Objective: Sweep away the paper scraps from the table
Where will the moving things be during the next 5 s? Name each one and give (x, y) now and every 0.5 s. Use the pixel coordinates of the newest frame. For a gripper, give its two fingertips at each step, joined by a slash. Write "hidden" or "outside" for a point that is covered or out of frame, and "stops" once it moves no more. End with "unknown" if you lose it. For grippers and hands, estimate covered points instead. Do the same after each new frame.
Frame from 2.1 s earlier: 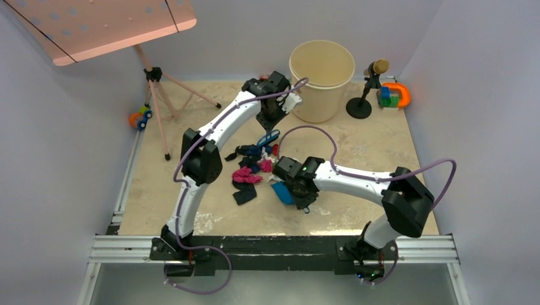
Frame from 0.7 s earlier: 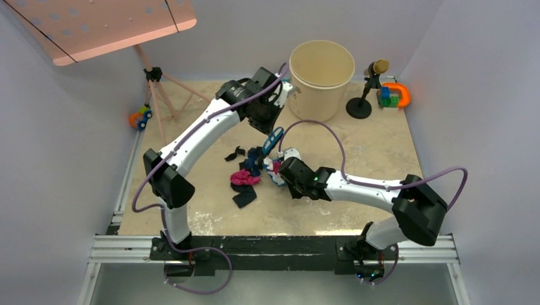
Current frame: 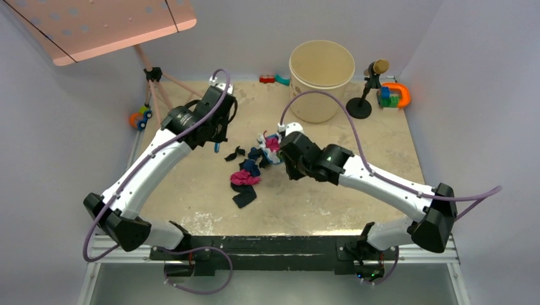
blue hand brush: (219, 142) (211, 155) (216, 158) (218, 158) (219, 158) (220, 156) (219, 154) (219, 146) (221, 140) (231, 141) (249, 148)
blue dustpan: (273, 150) (289, 85) (314, 56) (315, 56) (320, 64) (322, 54) (320, 44) (284, 130) (285, 163) (279, 176) (273, 172)
small pink paper scrap: (273, 144) (288, 76) (317, 49) hidden hidden hidden hidden hidden hidden hidden hidden
white paper scrap: (268, 151) (283, 82) (313, 54) (329, 54) hidden hidden hidden hidden hidden hidden hidden
twisted black paper scrap: (235, 153) (235, 153) (235, 153) (235, 153) (235, 153) (235, 153) (235, 153) (235, 153) (235, 153) (238, 155) (247, 160)
robot's left gripper: (217, 134)/(218, 134) (210, 148)/(212, 148) (215, 150)/(217, 150) (216, 149)/(218, 150) (217, 150)/(219, 151) (218, 149)/(220, 150) (218, 148)/(219, 148) (220, 136)/(222, 137) (222, 131)/(224, 132) (234, 133)/(235, 134) (252, 142)/(253, 143)
robot's right gripper: (290, 170)/(293, 168) (300, 107)/(304, 106) (315, 78)/(319, 79) (313, 75)/(314, 78) (314, 81)/(314, 83) (315, 81)/(315, 84) (320, 50)/(322, 51) (301, 152)/(305, 151) (302, 178)/(305, 176) (298, 187)/(301, 184) (288, 179)/(290, 176)

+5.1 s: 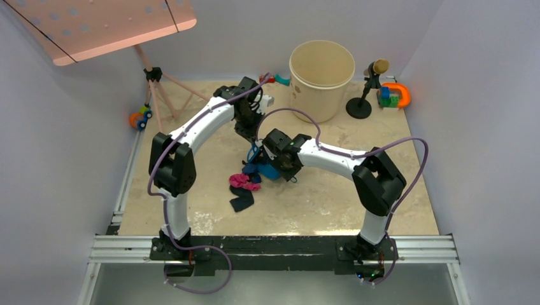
blue hand brush: (254, 150) (260, 142) (259, 136) (263, 140) (263, 142) (264, 135) (240, 132) (214, 140) (213, 147) (218, 150) (223, 151)
blue dustpan: (271, 171) (272, 172) (272, 173) (271, 173) (270, 172) (269, 169) (269, 162) (267, 141) (285, 92) (311, 57) (314, 55)
twisted black paper scrap: (250, 162) (251, 161) (251, 161) (253, 162) (255, 162) (256, 160) (258, 152) (256, 130) (276, 79) (310, 47) (327, 61)
navy blue paper scrap: (250, 169) (251, 170) (251, 170) (250, 171) (248, 171) (246, 170) (244, 169) (239, 169) stops
crumpled dark blue paper scrap: (261, 158) (263, 159) (263, 159) (264, 161) (266, 162) (267, 162) (270, 155) (270, 134) (289, 87) (318, 58) (330, 65)
robot's left gripper: (254, 142)/(255, 143) (256, 134)/(257, 135) (254, 121)/(255, 122) (266, 135)/(267, 136) (264, 138)/(265, 138) (259, 129)/(260, 129) (230, 114)/(232, 114) (210, 138)/(212, 138) (207, 145)/(209, 145) (213, 148)/(215, 148) (217, 148)/(219, 148)
robot's right gripper: (287, 178)/(290, 176) (288, 181)/(291, 179) (289, 183)/(291, 181) (288, 183)/(290, 180) (284, 181)/(287, 178) (286, 180)/(289, 178) (290, 180)/(293, 178) (284, 160)/(287, 158) (295, 107)/(299, 105) (310, 80)/(313, 81) (308, 71)/(309, 74)

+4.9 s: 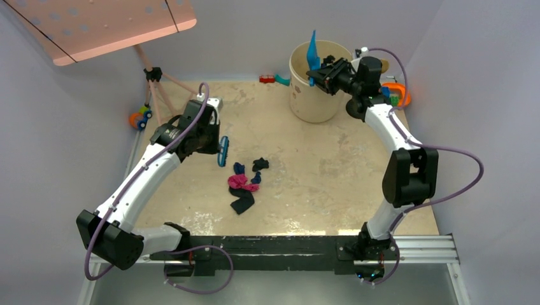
blue hand brush: (223, 151) (225, 151) (225, 151) (225, 151) (210, 158) (209, 179) (218, 208) (238, 212) (245, 189) (225, 177) (213, 146)
blue dustpan: (313, 56) (317, 53) (316, 56) (316, 37) (276, 129) (280, 151) (268, 156) (268, 148) (276, 154) (282, 174) (283, 195)
large pink paper scrap: (242, 183) (242, 183) (242, 183) (242, 183) (242, 183) (242, 183) (242, 183) (243, 178) (244, 167) (240, 163) (240, 163)
large black paper scrap: (242, 201) (242, 201) (242, 201) (242, 201) (242, 201) (242, 201) (242, 201) (246, 193) (253, 176) (255, 171) (255, 171)
navy blue paper scrap: (239, 169) (239, 169) (239, 169) (239, 169) (239, 169) (239, 169) (239, 169) (238, 166) (233, 158) (229, 153) (229, 153)
black and blue paper scrap: (259, 168) (259, 168) (259, 168) (259, 168) (259, 168) (258, 168) (255, 169) (253, 165) (253, 154) (254, 146) (254, 146)
robot's left gripper: (217, 148)/(219, 148) (219, 148)/(220, 148) (219, 148)/(220, 148) (219, 148)/(220, 148) (208, 151)/(210, 152) (208, 171)/(209, 171) (210, 203)/(212, 202) (230, 210)/(231, 208) (237, 170)/(238, 168) (217, 166)/(219, 166) (213, 135)/(214, 135)
robot's right gripper: (308, 74)/(309, 77) (311, 74)/(311, 77) (310, 74)/(310, 77) (309, 61)/(311, 63) (289, 152)/(292, 151) (300, 165)/(303, 164) (281, 173)/(284, 171) (286, 164)/(289, 162) (296, 175)/(300, 173) (298, 188)/(302, 186) (302, 207)/(305, 205)

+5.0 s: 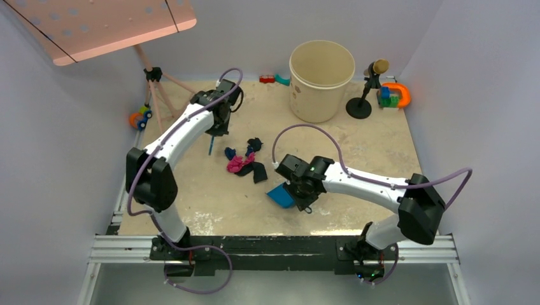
blue hand brush: (212, 143) (229, 148) (244, 153) (243, 153) (227, 152) (236, 162) (228, 162) (215, 159) (207, 162) (209, 165) (215, 167)
blue dustpan: (284, 196) (270, 190) (258, 185) (256, 185) (256, 185) (254, 185) (255, 184) (257, 183) (254, 167) (271, 104) (302, 60)
large pink paper scrap: (240, 163) (241, 168) (241, 172) (241, 175) (241, 175) (245, 176) (248, 176) (251, 177) (248, 161) (269, 96) (308, 52)
large black paper scrap: (255, 171) (253, 174) (252, 177) (251, 183) (251, 183) (254, 184) (257, 183) (260, 183) (258, 168) (276, 106) (309, 63)
navy blue paper scrap: (229, 153) (236, 158) (243, 163) (246, 167) (246, 168) (248, 168) (250, 166) (251, 164) (248, 147) (272, 82) (311, 44)
robot's left gripper: (213, 134)/(215, 134) (228, 134)/(230, 135) (245, 146)/(246, 146) (244, 147)/(246, 147) (227, 142)/(228, 142) (234, 155)/(235, 155) (233, 152)/(235, 153) (211, 150)/(213, 150) (203, 154)/(205, 154) (205, 159)/(206, 159) (210, 161)/(212, 161)
robot's right gripper: (302, 208)/(305, 206) (287, 201)/(290, 199) (277, 194)/(280, 191) (275, 194)/(277, 191) (275, 194)/(277, 191) (275, 195)/(277, 192) (271, 193)/(274, 191) (279, 196)/(281, 193) (274, 183)/(277, 181) (287, 130)/(291, 129) (308, 76)/(311, 76)

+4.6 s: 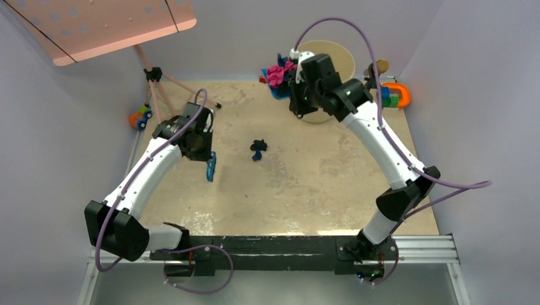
blue hand brush: (211, 166) (216, 168) (218, 168) (220, 167) (226, 141) (232, 123) (237, 127) (249, 138) (255, 141) (249, 137) (226, 132)
blue dustpan: (278, 83) (310, 52) (309, 48) (311, 50) (289, 74) (273, 120) (277, 167) (270, 171) (267, 167) (268, 163) (271, 155)
large pink paper scrap: (278, 74) (319, 43) hidden hidden hidden hidden hidden hidden hidden hidden hidden
large black paper scrap: (284, 86) (319, 55) hidden hidden hidden hidden hidden hidden hidden hidden hidden
navy blue paper scrap: (282, 61) (322, 38) hidden hidden hidden hidden hidden hidden hidden hidden hidden
black and blue paper scrap: (258, 148) (258, 148) (258, 148) (258, 148) (258, 148) (258, 148) (258, 149) (257, 152) (260, 155) (265, 156) (271, 151)
robot's left gripper: (207, 160)/(208, 160) (211, 162)/(212, 162) (214, 162)/(216, 162) (215, 163)/(216, 163) (221, 134)/(223, 134) (227, 114)/(228, 114) (237, 119)/(238, 120) (251, 129)/(252, 130) (256, 134)/(257, 135) (251, 128)/(253, 129) (220, 126)/(222, 126)
robot's right gripper: (293, 107)/(297, 106) (310, 75)/(313, 77) (302, 70)/(303, 72) (307, 83)/(308, 85) (302, 72)/(304, 72) (300, 157)/(303, 156) (295, 181)/(298, 178) (290, 181)/(292, 179) (283, 175)/(285, 173) (284, 174)/(287, 172) (291, 170)/(294, 168)

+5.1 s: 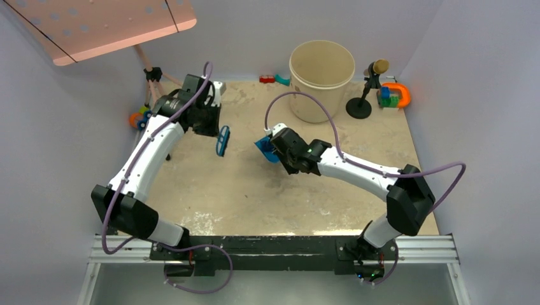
blue hand brush: (223, 141) (219, 150) (220, 156) (225, 158) (227, 158) (228, 158) (229, 158) (228, 158) (229, 159) (241, 156) (252, 153)
blue dustpan: (269, 149) (269, 106) (282, 64) (308, 57) (314, 46) (318, 48) (315, 38) (268, 95) (298, 136) (308, 141) (315, 143)
black and blue paper scrap: (269, 145) (270, 104) (283, 65) (310, 61) (317, 52) hidden hidden hidden hidden hidden hidden
robot's left gripper: (217, 134)/(219, 134) (210, 150)/(211, 151) (214, 153)/(216, 153) (217, 154)/(219, 154) (219, 155)/(220, 155) (220, 155)/(221, 155) (220, 155)/(222, 156) (220, 154)/(221, 155) (222, 155)/(223, 155) (242, 142)/(244, 142) (235, 132)/(255, 124)
robot's right gripper: (289, 165)/(292, 163) (283, 131)/(287, 129) (294, 87)/(297, 86) (302, 79)/(304, 81) (305, 61)/(305, 64) (307, 68)/(306, 71) (305, 60)/(305, 63) (272, 114)/(275, 114) (307, 156)/(310, 155) (311, 145)/(334, 145) (319, 144)/(343, 146)

